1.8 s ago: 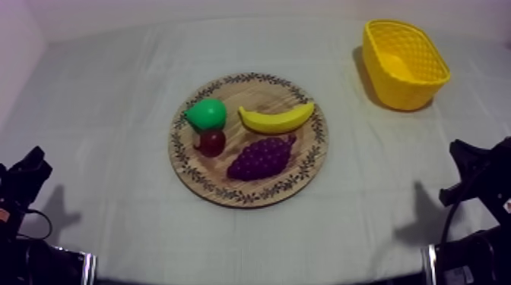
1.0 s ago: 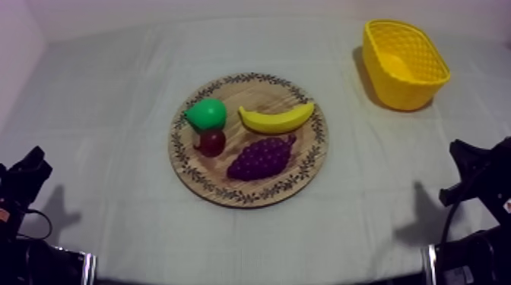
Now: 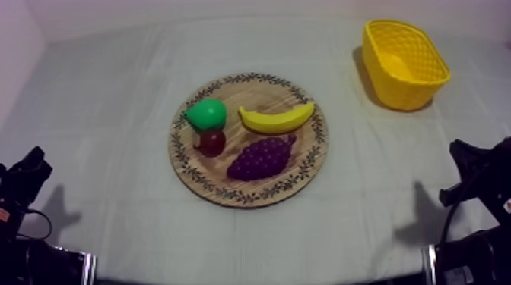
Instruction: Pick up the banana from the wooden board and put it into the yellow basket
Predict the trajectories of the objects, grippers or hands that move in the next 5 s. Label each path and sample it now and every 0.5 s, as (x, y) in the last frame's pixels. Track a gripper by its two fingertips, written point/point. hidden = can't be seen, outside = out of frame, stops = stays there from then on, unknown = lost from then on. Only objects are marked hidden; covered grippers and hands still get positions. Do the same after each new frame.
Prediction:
robot's right gripper: (453, 145)/(454, 145) (453, 147)/(454, 146) (458, 130)/(459, 130) (469, 77)/(470, 77) (446, 24)/(447, 24) (396, 8)/(397, 7) (353, 9)/(353, 8) (323, 29)/(324, 27) (318, 38)/(323, 26) (316, 64)/(333, 17) (304, 90)/(316, 44)

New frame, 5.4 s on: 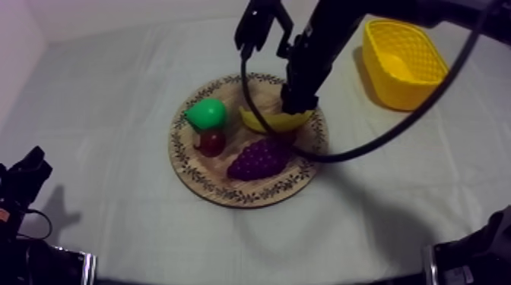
yellow toy banana: (276, 120) (276, 120) (276, 120) (280, 107) (311, 61) (370, 27) (399, 30) (405, 47) (411, 64) (404, 70) (401, 71)
robot's right gripper: (287, 110)/(297, 70) (271, 124)/(280, 88) (272, 139)/(278, 106) (269, 129)/(272, 116) (293, 71)/(300, 59) (352, 15)/(363, 8) (398, 16)/(410, 14) (403, 39)/(417, 38) (404, 38)/(426, 37) (448, 42)/(450, 43) (465, 103)/(466, 103)

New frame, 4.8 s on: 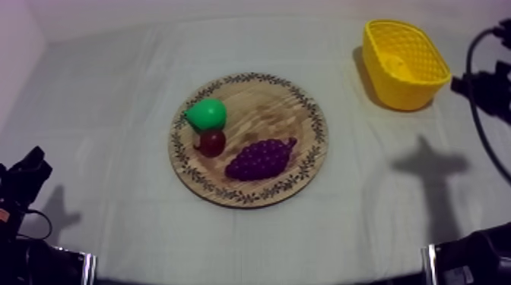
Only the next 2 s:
robot's right gripper: (465, 77)/(466, 78) (455, 137)/(456, 137) (454, 145)/(455, 145) stops

